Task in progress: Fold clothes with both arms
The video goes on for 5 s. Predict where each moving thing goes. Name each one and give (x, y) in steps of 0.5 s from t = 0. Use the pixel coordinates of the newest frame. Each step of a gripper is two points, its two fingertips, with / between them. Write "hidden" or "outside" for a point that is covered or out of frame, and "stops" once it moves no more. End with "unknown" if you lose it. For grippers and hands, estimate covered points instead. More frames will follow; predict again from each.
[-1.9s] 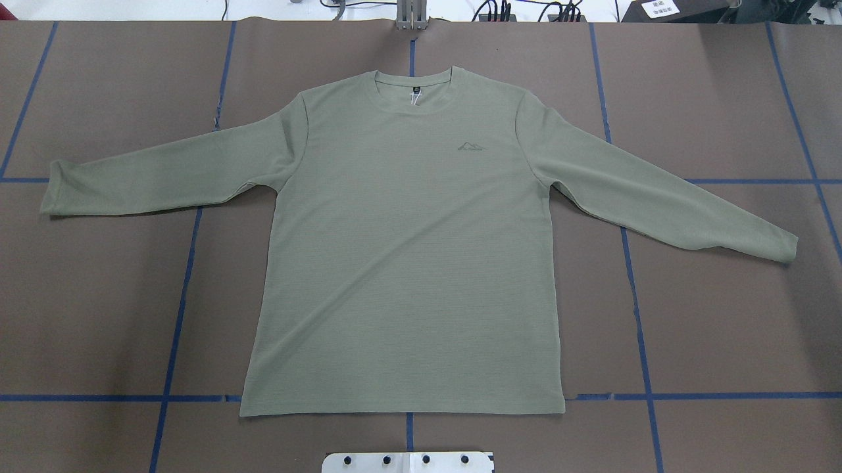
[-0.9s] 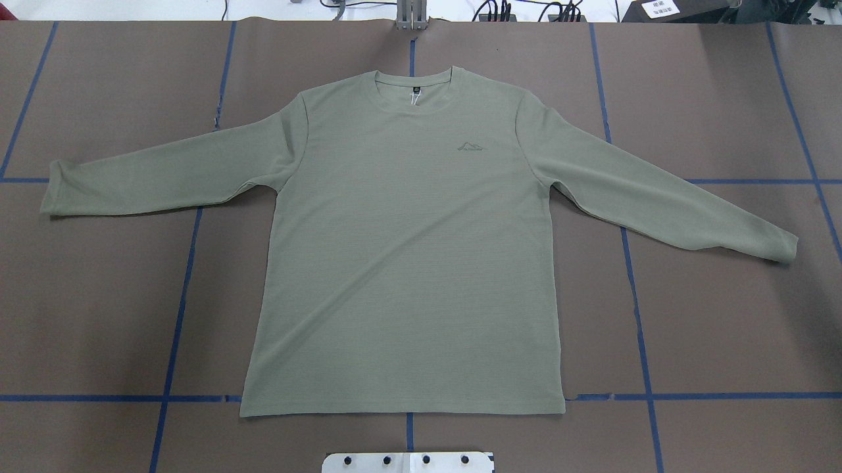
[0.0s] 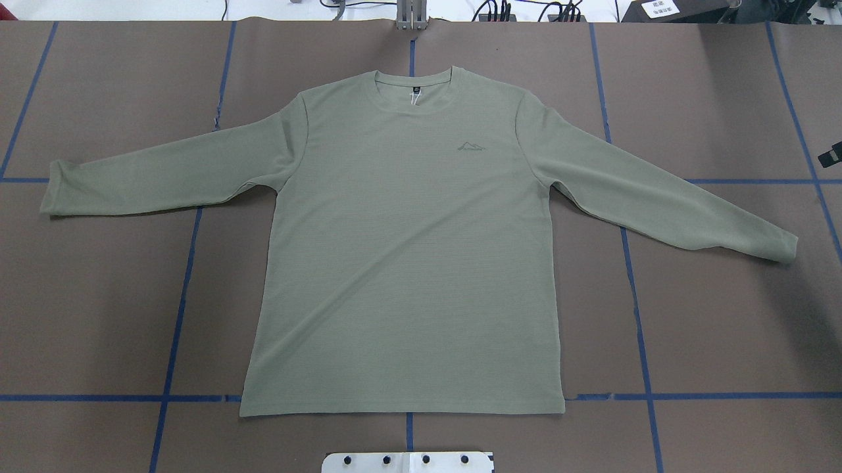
robot's right gripper: (824, 164)/outside (805, 200)/outside (778, 227)/(821, 221) (771, 245)/(813, 239) (763, 246)/(802, 239) (767, 248)/(796, 243) (771, 251)/(797, 246) (778, 251)/(789, 249) (780, 245)/(782, 244) (742, 209)/(744, 209) (654, 127)/(656, 128)

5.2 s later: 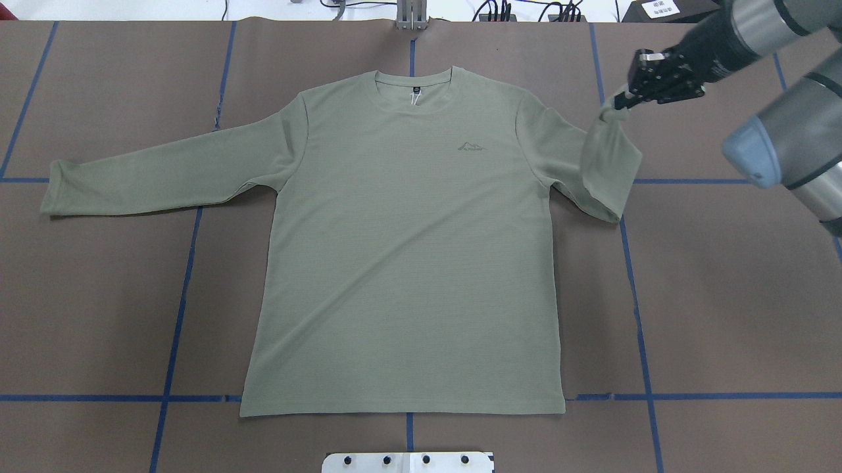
robot's left gripper: outside outside outside outside outside outside outside outside outside outside outside/(43, 155)
robot's right gripper: (612, 105)/(614, 105) (465, 84)/(467, 85) (363, 149)/(365, 149) (326, 157)/(328, 157) (315, 139)/(317, 139) (302, 136)/(304, 136) (281, 147)/(295, 146) (252, 141)/(304, 144) (305, 125)/(359, 132) (418, 113)/(471, 118) (523, 108)/(577, 107)

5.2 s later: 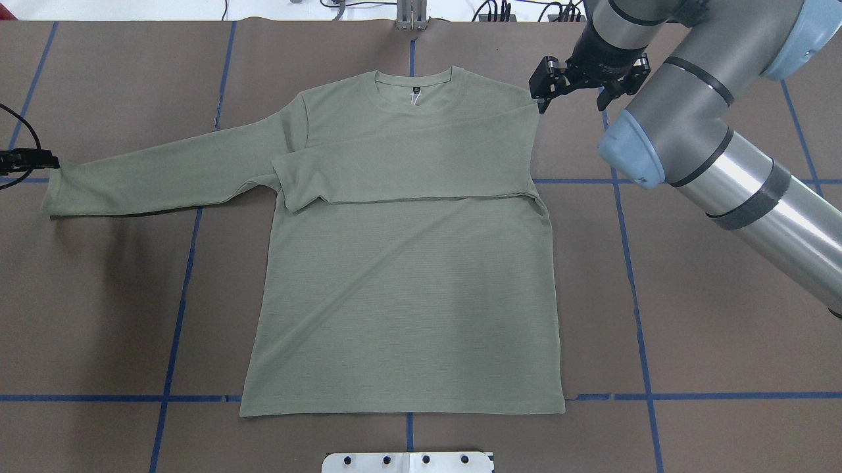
green long-sleeve shirt: (384, 240) (384, 240) (384, 240) (384, 240) (384, 240) (384, 240) (384, 240) (385, 240) (390, 242) (399, 245) (404, 246)
robot's left gripper: (6, 168)/(54, 162) (24, 180)/(71, 174) (39, 174)/(82, 169) (40, 176)/(80, 172) (42, 177)/(77, 173) (48, 176)/(76, 173) (62, 173)/(66, 172) (69, 163)/(70, 163) (110, 146)/(111, 146) (248, 158)/(249, 157) (338, 123)/(338, 123)
robot's right gripper: (540, 109)/(594, 107) (551, 109)/(605, 107) (551, 109)/(605, 106) (550, 107)/(604, 105) (549, 106)/(603, 104) (549, 106)/(603, 104) (550, 106)/(605, 103) (553, 103)/(608, 101) (560, 102)/(614, 100) (574, 107)/(628, 105) (624, 119)/(679, 116)

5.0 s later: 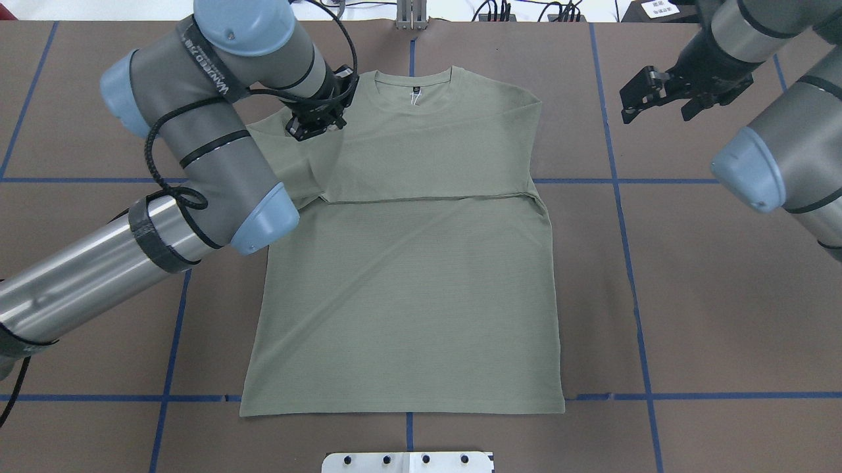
robot's left gripper: (340, 122)/(340, 121) (443, 97)/(443, 96) (485, 121)/(485, 121) (512, 159)/(517, 150) (454, 156)/(487, 119) (289, 144)/(340, 113) (152, 133)/(211, 121) (77, 115)/(140, 112) (70, 115)/(133, 113) stops
robot's right gripper: (626, 119)/(681, 116) (696, 126)/(750, 121) (724, 128)/(778, 123) (722, 125)/(775, 120) (714, 125)/(767, 120) (623, 146)/(677, 143) (517, 165)/(570, 161) (452, 170)/(500, 165) (437, 184)/(477, 177) (445, 186)/(471, 181) (446, 181)/(466, 176)

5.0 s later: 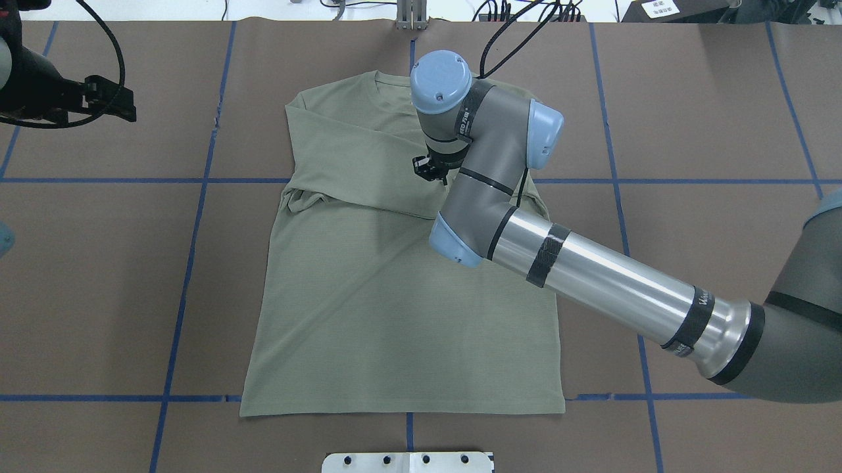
robot's left gripper: (68, 117)/(131, 115) (69, 118)/(132, 116) (69, 118)/(132, 115) (71, 117)/(134, 113) (75, 117)/(137, 112) (76, 117)/(138, 112) (78, 117)/(140, 111) (81, 117)/(143, 110) (82, 113)/(145, 106) (84, 108)/(147, 101) (88, 107)/(151, 100)
robot's right gripper: (446, 181)/(466, 176) (445, 181)/(460, 177) (449, 181)/(461, 178) (454, 182)/(460, 180) (465, 181)/(467, 181) (500, 187)/(501, 187) (521, 201)/(523, 200) (519, 203)/(543, 199) (512, 204)/(560, 195) (492, 197)/(538, 189) (503, 195)/(549, 187)

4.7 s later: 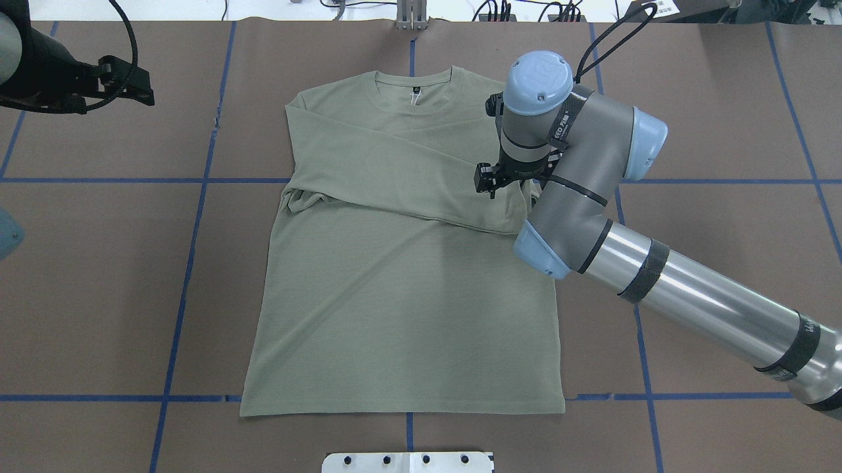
robot's left gripper: (86, 106)/(149, 99) (97, 117)/(159, 110) (118, 157)/(178, 148) (138, 179)/(194, 169) (142, 177)/(198, 167) (145, 180)/(201, 171) (144, 180)/(200, 170) (143, 179)/(200, 169) (142, 179)/(199, 169) (162, 207)/(218, 194) (233, 327)/(287, 309)
robot's right gripper: (494, 195)/(540, 186) (519, 204)/(566, 197) (541, 269)/(592, 265) (510, 327)/(563, 329) (523, 373)/(574, 379) (526, 386)/(575, 394) (532, 396)/(576, 402) (536, 401)/(572, 406) (550, 406)/(554, 406) (544, 403)/(547, 404) (545, 383)/(548, 384)

